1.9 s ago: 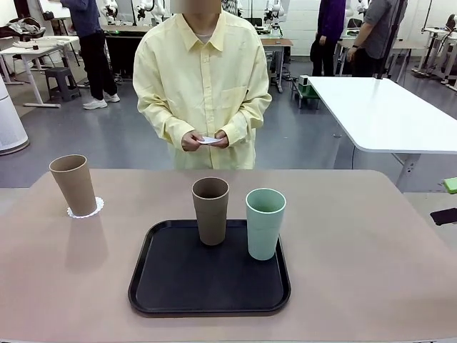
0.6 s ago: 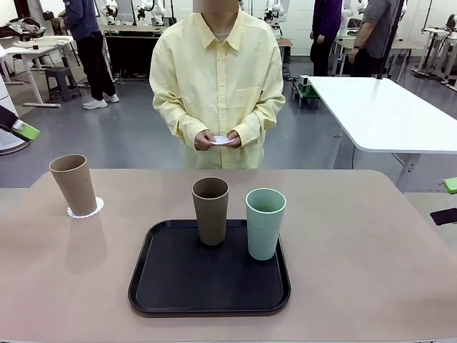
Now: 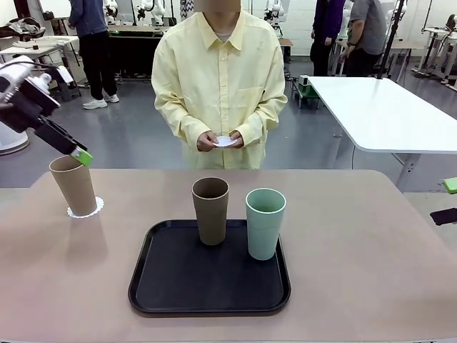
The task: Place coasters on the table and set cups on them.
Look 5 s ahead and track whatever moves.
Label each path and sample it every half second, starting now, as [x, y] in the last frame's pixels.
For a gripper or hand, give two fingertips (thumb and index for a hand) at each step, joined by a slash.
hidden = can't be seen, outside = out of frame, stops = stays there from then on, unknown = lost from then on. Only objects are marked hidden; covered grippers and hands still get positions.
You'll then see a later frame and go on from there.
robot's left gripper: [89, 162]/[85, 154] [117, 190]/[117, 174] [119, 193]/[119, 177] [135, 186]/[136, 168] [164, 195]/[166, 171] [157, 200]/[162, 180] [157, 199]/[163, 179] [162, 208]/[168, 187] [172, 226]/[178, 203] [185, 225]/[187, 203] [194, 228]/[194, 206]

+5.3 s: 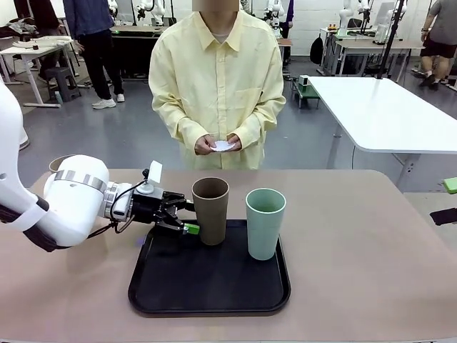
brown plastic cup: [211, 210] [211, 210] [211, 210] [211, 210] [211, 203] [211, 168] [216, 137] [221, 129] [221, 129] [219, 135] [219, 139]
robot's left gripper: [199, 230]/[199, 208] [205, 232]/[205, 211] [213, 235]/[214, 213] [221, 224]/[222, 222] [217, 229]/[219, 212] [216, 191]/[216, 176] [222, 153]/[221, 143] [227, 143]/[226, 135] [227, 144]/[226, 136] [221, 151]/[224, 143] [221, 155]/[225, 146]

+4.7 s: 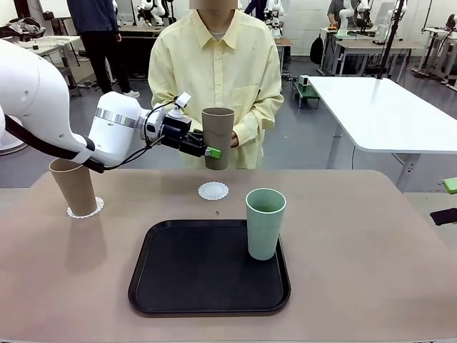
brown plastic cup: [218, 138] [220, 139] [218, 146] [215, 151] [216, 153] [217, 158] [217, 160] [218, 164] [218, 164] [218, 166] [219, 167]
robot's left gripper: [220, 154]/[224, 145] [221, 156]/[225, 147] [218, 164]/[224, 154] [214, 168]/[221, 158] [215, 170]/[223, 160] [216, 175]/[225, 165] [215, 178]/[224, 168] [216, 182]/[225, 172] [216, 181]/[225, 171] [215, 184]/[225, 173] [216, 185]/[225, 174]

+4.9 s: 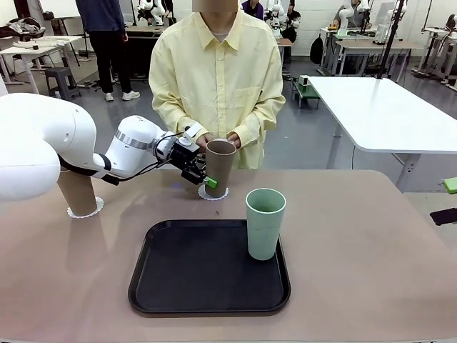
robot's left gripper: [216, 185]/[225, 175] [217, 184]/[226, 172] [215, 184]/[225, 171] [214, 182]/[224, 168] [211, 182]/[220, 168] [202, 180]/[210, 165] [178, 175]/[183, 159] [141, 174]/[143, 157] [144, 163]/[146, 146] [144, 164]/[145, 147] [126, 151]/[120, 139]

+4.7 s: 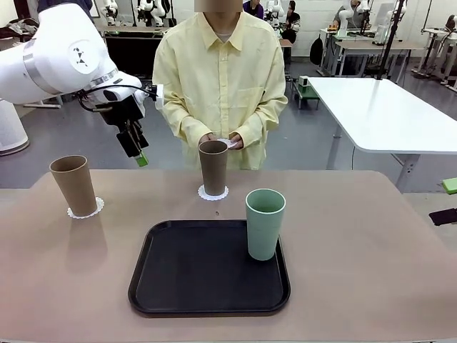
white paper coaster: [225, 144] [225, 144] [224, 144] [224, 144] [224, 144] [224, 144] [240, 146] [269, 151] [316, 184] [348, 209] [347, 210]
hand on the left: [218, 142]/[216, 147] [217, 142]/[216, 147] [217, 142]/[216, 147] [217, 142]/[216, 147] [216, 142]/[215, 147] [216, 142]/[215, 147] [215, 141]/[214, 146] [214, 141]/[212, 146] [210, 141]/[208, 147] [208, 143]/[205, 149] [209, 147]/[207, 153]
hand on the right: [231, 141]/[228, 149] [231, 141]/[228, 149] [231, 141]/[228, 149] [231, 141]/[228, 149] [231, 141]/[228, 149] [231, 141]/[228, 149] [248, 144]/[245, 151] [278, 148]/[275, 154] [322, 181]/[324, 180] [326, 196]/[330, 191] [264, 174]/[264, 175]
robot's left gripper: [143, 163]/[145, 146] [103, 155]/[92, 150] [69, 181]/[50, 181] [57, 171]/[52, 180] outside/[8, 188] outside stops

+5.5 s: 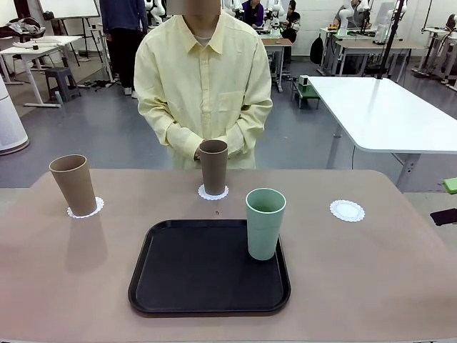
robot's right gripper: [435, 218]/[449, 187] [402, 182]/[403, 173] [352, 176]/[346, 182] [330, 188]/[327, 201] [333, 184]/[330, 196] [326, 168]/[339, 191] [323, 198]/[340, 224] [305, 208]/[316, 232] [286, 214]/[298, 237] [284, 213]/[295, 236] [279, 215]/[291, 239]

